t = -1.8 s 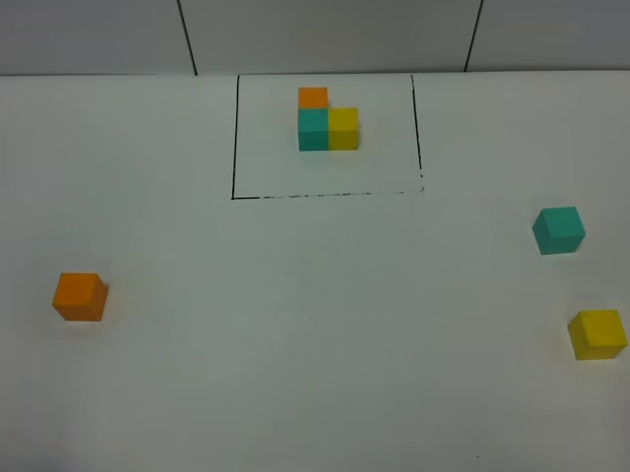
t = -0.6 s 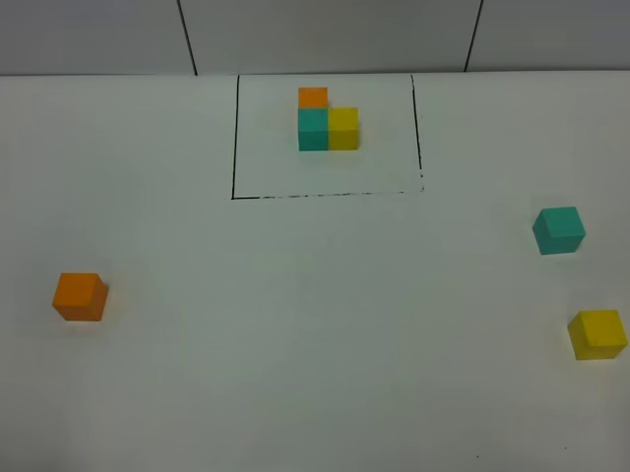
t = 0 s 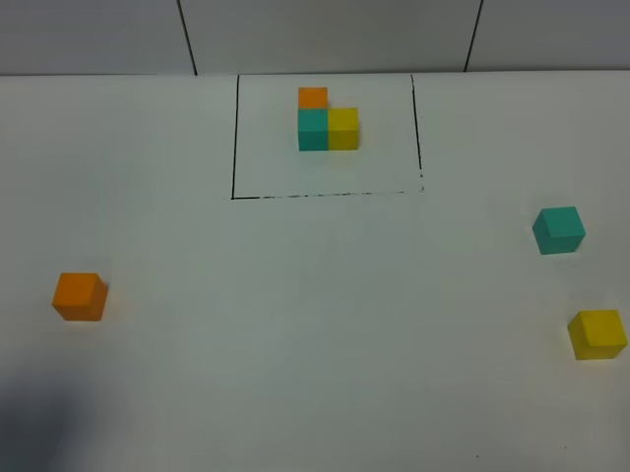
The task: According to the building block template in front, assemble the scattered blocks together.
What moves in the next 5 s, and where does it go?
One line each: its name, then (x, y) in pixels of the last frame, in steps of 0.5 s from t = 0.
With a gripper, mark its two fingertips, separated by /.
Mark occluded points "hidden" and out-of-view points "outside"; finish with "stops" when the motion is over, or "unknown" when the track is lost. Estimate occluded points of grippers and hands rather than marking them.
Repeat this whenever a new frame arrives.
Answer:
orange cube: (80, 297) (80, 297) (80, 297) (80, 297) (80, 297) (79, 297) (77, 286) (88, 246) (162, 201) (259, 187) (305, 205)
left gripper: outside outside (48, 273)/(0, 271) (79, 295)/(5, 291) (103, 295)/(28, 294) (108, 301)/(41, 300) (98, 286)/(53, 282) (109, 248)/(65, 233) (184, 207)/(147, 186) (273, 204)/(255, 178) (309, 228)/(305, 196)

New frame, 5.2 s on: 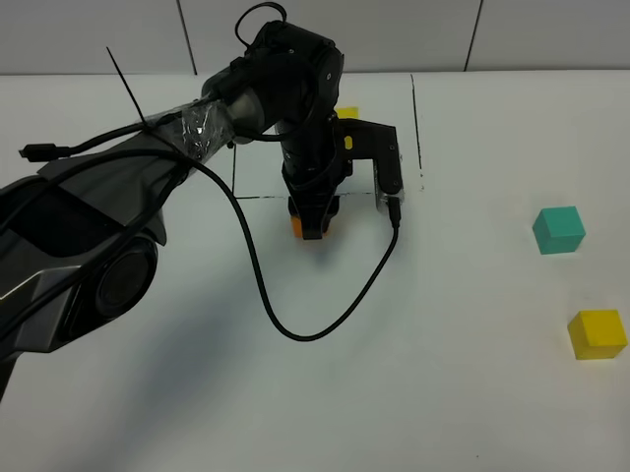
left gripper: (312, 238)/(309, 204) (318, 243)/(318, 207) (319, 244)/(320, 206) (322, 244)/(322, 205) (340, 213)/(317, 187) (231, 120)/(204, 102) outside outside outside outside outside

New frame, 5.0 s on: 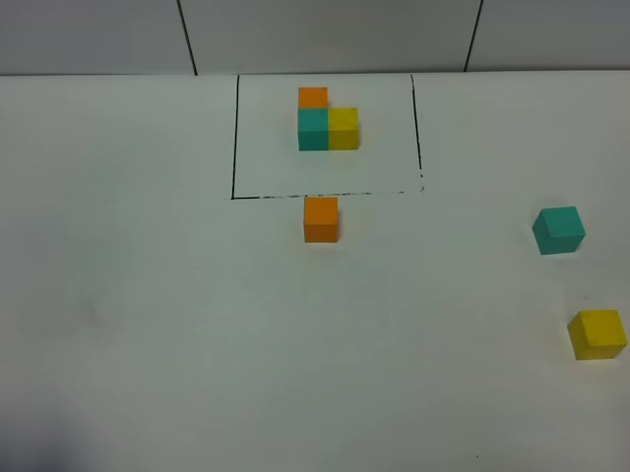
right gripper: outside outside outside outside outside outside outside outside outside (567, 245)/(628, 239) (548, 235)/(627, 228)

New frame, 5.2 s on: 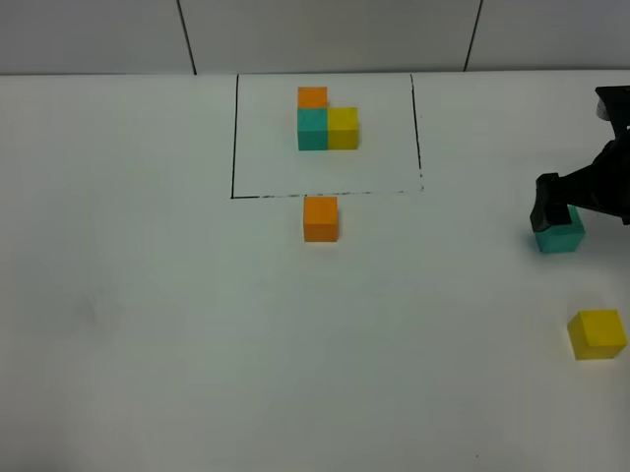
teal cube: (559, 230) (560, 230) (541, 237) (432, 268) (346, 265) (329, 260) (322, 256) (319, 255) stops
right gripper: (538, 230)/(626, 223) (521, 240)/(593, 234) (521, 243)/(566, 241) (410, 274)/(455, 272) (325, 270)/(368, 272) (308, 266)/(350, 268) (301, 262)/(342, 264) (298, 262)/(339, 264) stops

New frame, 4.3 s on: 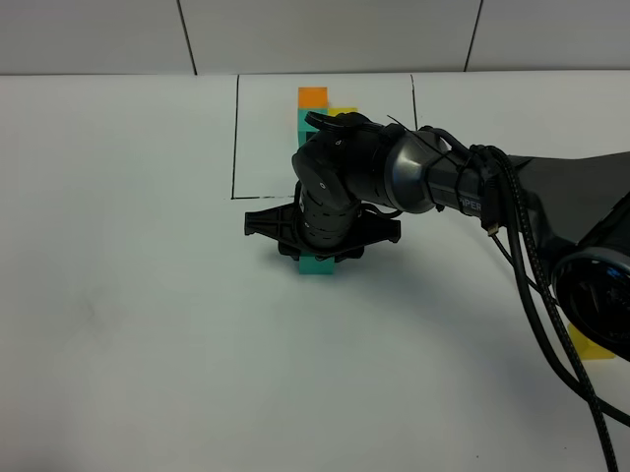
right gripper: (296, 259)/(337, 261) (294, 261)/(338, 262) (292, 262)/(339, 263) (290, 264)/(340, 264) (269, 260)/(351, 252) (318, 270)/(430, 249) (414, 292)/(537, 262) (469, 314)/(572, 293) (525, 335)/(606, 323) (568, 354)/(628, 347) (587, 353)/(628, 349)

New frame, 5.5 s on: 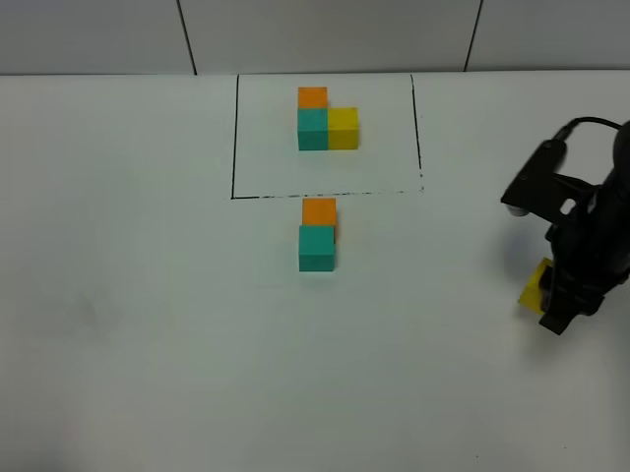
yellow cube: (546, 289) (485, 272) (424, 254) (396, 250) (378, 249) (360, 249) (355, 249) (352, 249) (348, 250) stops
right gripper: (551, 327)/(565, 281) (496, 305)/(499, 263) (440, 283)/(433, 245) (413, 279)/(405, 241) (394, 280)/(388, 241) (376, 282)/(371, 241) (371, 283)/(367, 241) (367, 284)/(363, 242) (364, 285)/(360, 243) stops

